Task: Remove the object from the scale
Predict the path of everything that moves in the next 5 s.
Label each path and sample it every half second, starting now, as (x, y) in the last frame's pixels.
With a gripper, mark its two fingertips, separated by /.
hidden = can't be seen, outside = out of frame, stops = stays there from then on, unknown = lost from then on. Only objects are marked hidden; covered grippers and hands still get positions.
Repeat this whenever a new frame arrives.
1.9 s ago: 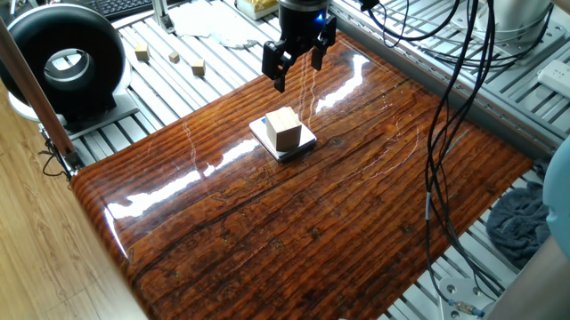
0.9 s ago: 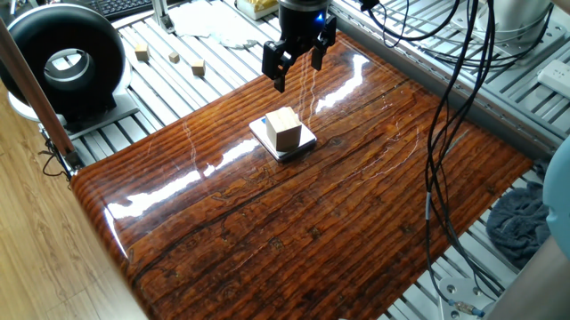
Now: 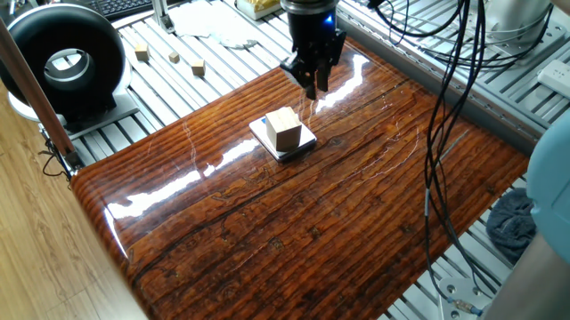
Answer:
gripper: (317, 95)/(318, 94) (329, 98)/(329, 98) (313, 106)/(314, 106) (284, 86)/(292, 83) (266, 85)/(297, 69) (272, 95)/(303, 81) (271, 107)/(301, 94) (269, 111)/(298, 99) (273, 111)/(298, 99) (281, 110)/(304, 97) (279, 111)/(302, 100)

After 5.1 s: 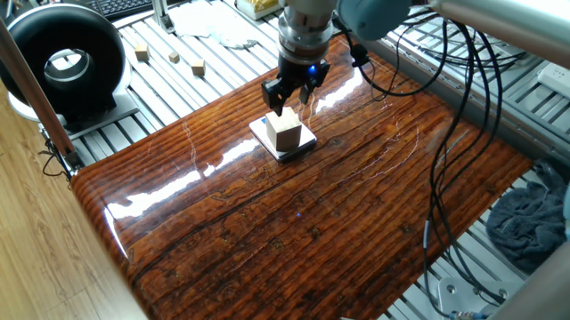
large wooden cube: (283, 129) (283, 129) (283, 129) (283, 129) (283, 129) (284, 128) (281, 127) (276, 124) (268, 125) (255, 134) (249, 140)
gripper: (277, 112)/(302, 101) (267, 114)/(299, 104) (269, 121)/(299, 112) (272, 132)/(302, 122) (272, 129)/(300, 119) (270, 128)/(295, 120) (271, 128)/(288, 122) (272, 122)/(283, 119) (260, 124)/(266, 123) (249, 133)/(255, 131) (238, 138)/(258, 132)

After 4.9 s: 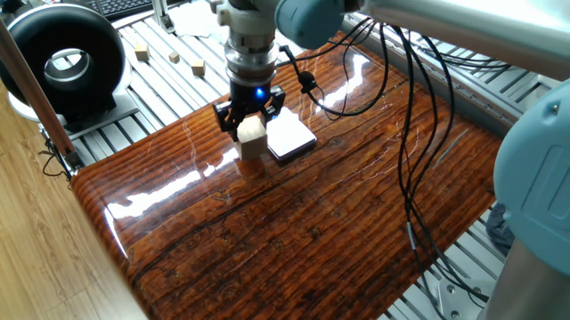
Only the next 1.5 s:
large wooden cube: (250, 138) (245, 147) stops
gripper: (243, 137)/(254, 134) (230, 137)/(261, 129) (235, 134)/(257, 127) (260, 118)/(261, 118)

